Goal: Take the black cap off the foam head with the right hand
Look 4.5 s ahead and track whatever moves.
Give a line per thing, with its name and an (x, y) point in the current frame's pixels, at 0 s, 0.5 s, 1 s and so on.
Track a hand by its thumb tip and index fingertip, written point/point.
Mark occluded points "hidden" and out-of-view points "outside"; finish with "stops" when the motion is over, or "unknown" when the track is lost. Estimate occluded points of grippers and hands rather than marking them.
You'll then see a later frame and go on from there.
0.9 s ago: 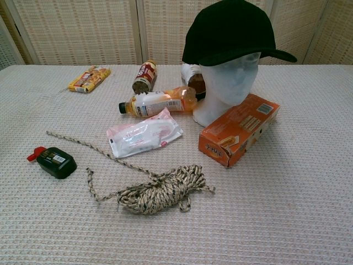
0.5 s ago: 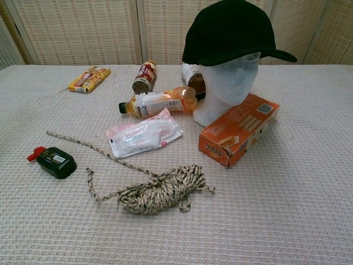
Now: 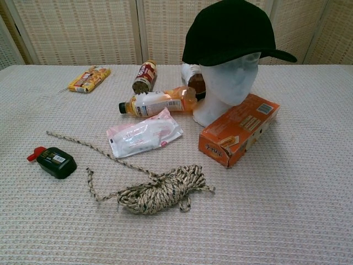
black baseball cap: (233, 34) (233, 34) (233, 34) (233, 33) (244, 25) (266, 22) (299, 39) (317, 72) (317, 90) (311, 95)
right robot hand: outside (328, 99)/(325, 63) (291, 77)/(287, 52) (276, 59)/(272, 43) (289, 25)/(283, 11) outside outside outside outside (350, 103)/(333, 56)

